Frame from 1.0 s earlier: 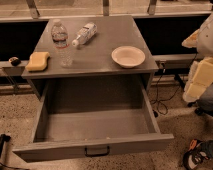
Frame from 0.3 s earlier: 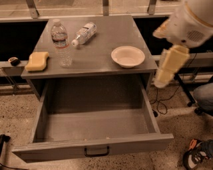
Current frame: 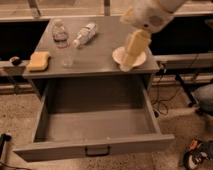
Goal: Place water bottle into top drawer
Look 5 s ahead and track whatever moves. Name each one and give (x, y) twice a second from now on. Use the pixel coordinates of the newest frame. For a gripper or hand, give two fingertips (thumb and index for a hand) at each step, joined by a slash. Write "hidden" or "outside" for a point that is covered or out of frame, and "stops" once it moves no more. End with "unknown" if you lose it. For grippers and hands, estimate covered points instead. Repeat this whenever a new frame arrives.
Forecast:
clear water bottle with red-striped label: (62, 44) (62, 44) (62, 44) (62, 44) (62, 44) (62, 44) (62, 44) (59, 44) (58, 44) (61, 53) (66, 69)
robot gripper with yellow fingers: (124, 69)/(121, 20) (90, 61)/(97, 17) (76, 57)/(85, 16) (68, 54)/(80, 12) (58, 46)/(75, 7) (49, 39)/(68, 9) (41, 36)/(56, 17) (40, 34)/(49, 21) (43, 35)/(50, 23) (46, 45)/(54, 32) (50, 64)/(56, 48)

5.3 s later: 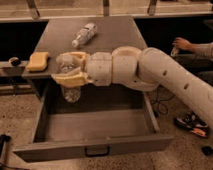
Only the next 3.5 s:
clear water bottle with red-striped label: (70, 80) (73, 87) (82, 103) (85, 110) (85, 113) (85, 114) stops
robot gripper with yellow fingers: (53, 76)/(57, 59) (57, 83)/(61, 68) (69, 99)/(72, 85) (73, 107)/(76, 94) (73, 111)/(75, 98) (73, 113)/(75, 99) (73, 115)/(75, 99) (73, 117)/(75, 100)
human hand: (180, 42)/(175, 39) (181, 42)/(176, 39) (189, 39)/(185, 36) outside outside outside outside outside

